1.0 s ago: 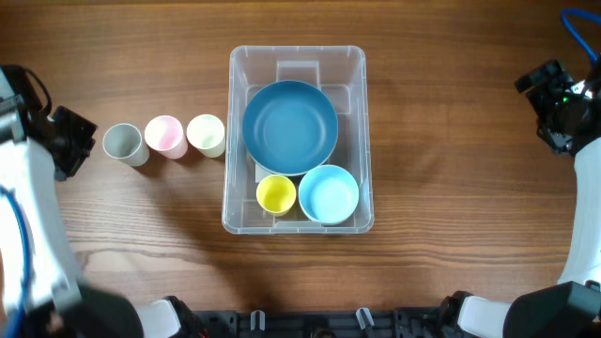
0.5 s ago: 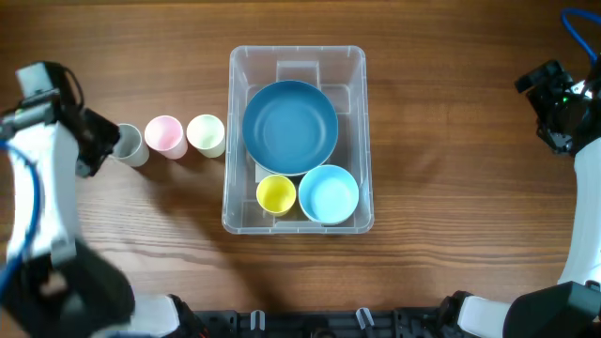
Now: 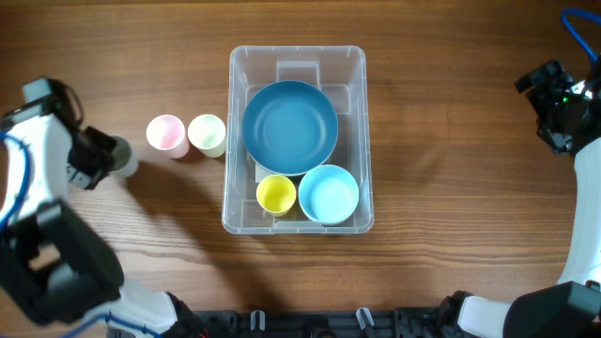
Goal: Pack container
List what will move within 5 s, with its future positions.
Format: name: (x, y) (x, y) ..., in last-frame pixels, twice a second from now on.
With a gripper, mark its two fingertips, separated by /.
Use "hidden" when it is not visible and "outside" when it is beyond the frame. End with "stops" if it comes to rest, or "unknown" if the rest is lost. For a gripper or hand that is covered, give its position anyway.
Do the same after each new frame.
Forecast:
grey cup: (118, 157) (230, 163) (275, 182) (275, 192) (275, 192) (275, 192) hidden hidden hidden hidden hidden
pink cup: (166, 136) (166, 136) (166, 136) (167, 137) (168, 137) (172, 134) (218, 156) (275, 190) (275, 190) (275, 190) hidden
cream cup: (207, 135) (207, 135) (207, 135) (207, 135) (207, 135) (207, 135) hidden hidden (204, 135) (192, 126) (237, 158)
robot's left gripper: (112, 173)/(113, 173) (219, 151)/(219, 151) (257, 184)/(257, 184) (185, 166)/(225, 149) (147, 152)/(160, 140) (128, 139)/(128, 139) (248, 179)/(249, 179) (191, 154)/(241, 137) (186, 153)/(199, 145) (177, 139)/(177, 139) (250, 177)/(251, 177)

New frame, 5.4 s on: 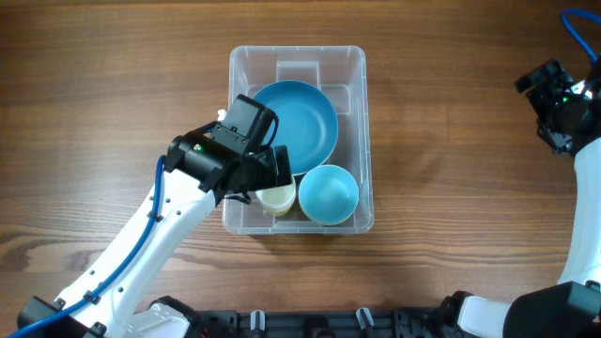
robot's left gripper: (237, 177)/(285, 169) (208, 131)/(257, 116) (104, 172)/(156, 146) (166, 203)/(210, 196) stops
robot's right gripper: (523, 81)/(548, 125) (523, 81)/(548, 125) (523, 81)/(548, 125) (523, 81)/(548, 125) (523, 81)/(548, 125) (522, 82)/(547, 126) (466, 132)/(508, 155) (421, 193)/(467, 191) (415, 198)/(459, 197) stops

